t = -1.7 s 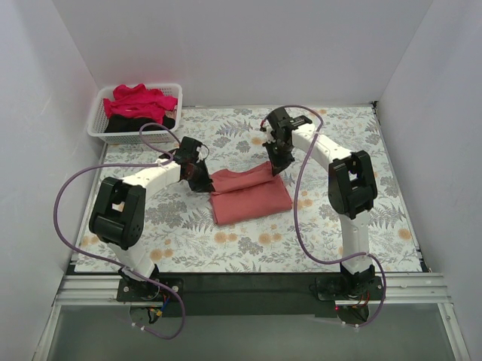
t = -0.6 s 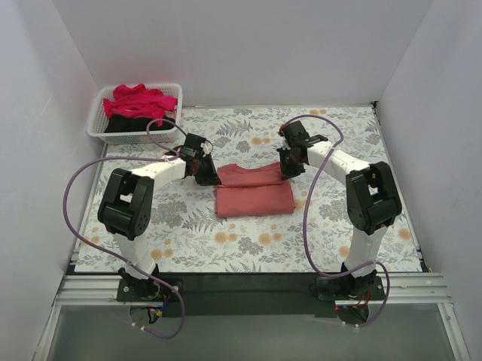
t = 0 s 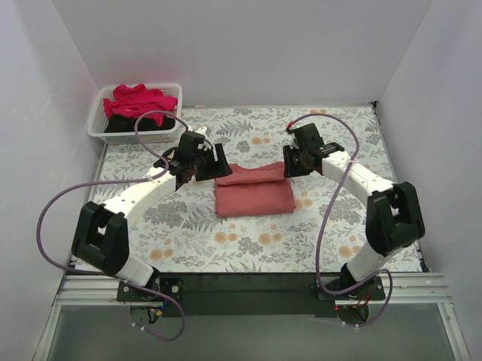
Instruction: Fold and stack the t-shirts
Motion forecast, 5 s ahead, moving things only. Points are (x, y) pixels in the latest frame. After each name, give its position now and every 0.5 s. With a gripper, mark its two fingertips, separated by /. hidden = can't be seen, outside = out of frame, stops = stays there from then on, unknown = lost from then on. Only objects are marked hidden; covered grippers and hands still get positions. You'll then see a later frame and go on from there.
robot's left gripper: (221, 178)/(231, 166) (235, 196)/(238, 193) (229, 166)/(237, 153) (231, 163)/(236, 153) (226, 163)/(227, 157) (221, 160)/(225, 145) (244, 182)/(247, 175) (229, 208)/(230, 202) (216, 195)/(219, 182) (215, 190)/(218, 180) (228, 171)/(228, 169)
robot's right gripper: (284, 174)/(292, 173) (267, 184)/(271, 183) (277, 158)/(282, 158) (260, 156)/(264, 156) (272, 163)/(275, 164) (282, 153)/(285, 156) (280, 182)/(283, 184) (287, 198)/(289, 200) (251, 197)/(254, 197) (246, 205)/(248, 206) (265, 190)/(268, 191)

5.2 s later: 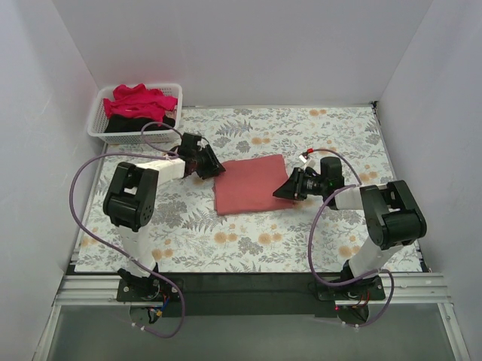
salmon red t-shirt: (252, 185) (249, 184) (248, 182) (248, 182) (248, 183) (248, 183) (270, 165) (325, 126) (343, 125) (347, 124) (351, 122)
robot's left gripper: (221, 172)/(223, 166) (232, 173)/(246, 164) (278, 205)/(289, 207) (284, 206)/(284, 206) (283, 205)/(283, 205) (281, 206)/(286, 207) (236, 163)/(256, 154) (182, 186)/(197, 169) (182, 189)/(197, 173) (181, 184)/(195, 167) (181, 184)/(195, 167)
robot's right gripper: (273, 193)/(276, 194) (295, 183)/(312, 185) (312, 195)/(333, 204) (309, 203)/(327, 214) (288, 192)/(300, 203) (272, 196)/(272, 197) (297, 158)/(297, 158) (354, 126)/(355, 126) (368, 124)/(383, 125) (331, 127)/(344, 126) (317, 138)/(324, 136)

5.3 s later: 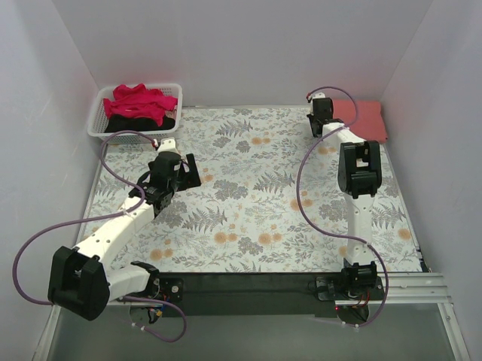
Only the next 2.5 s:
robot's left gripper: (181, 185)/(196, 168) (181, 186)/(196, 170) (181, 186)/(196, 170) (181, 187)/(196, 170) (179, 180)/(193, 163) (147, 175)/(157, 154)
robot's right gripper: (323, 130)/(324, 130) (325, 129)/(325, 129) (327, 128)/(328, 128) (326, 127)/(330, 124) (299, 130)/(317, 117) (333, 122)/(367, 120)

